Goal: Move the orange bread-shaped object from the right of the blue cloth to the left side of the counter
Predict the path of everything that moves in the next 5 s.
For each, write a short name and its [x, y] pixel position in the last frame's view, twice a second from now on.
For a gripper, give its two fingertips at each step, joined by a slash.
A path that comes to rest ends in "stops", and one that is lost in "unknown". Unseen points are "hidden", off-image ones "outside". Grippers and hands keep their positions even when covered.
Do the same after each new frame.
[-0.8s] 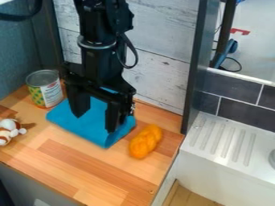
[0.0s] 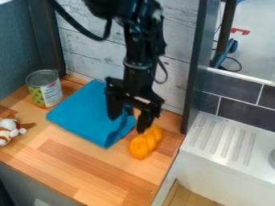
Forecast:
orange braided bread: [145, 141] [148, 141] [152, 141] [147, 143] [111, 131] [68, 130] [45, 138] [42, 141] [32, 141] [34, 144] [33, 145]
black robot gripper: [113, 120]/[140, 133] [123, 134]/[149, 147] [134, 148]/[158, 160] [131, 146]/[154, 159] [94, 135]/[119, 147] [51, 135]/[79, 146] [28, 145]/[57, 152] [25, 149]/[54, 154] [14, 150]/[44, 155] [17, 150]/[47, 154] [22, 133]/[54, 137]

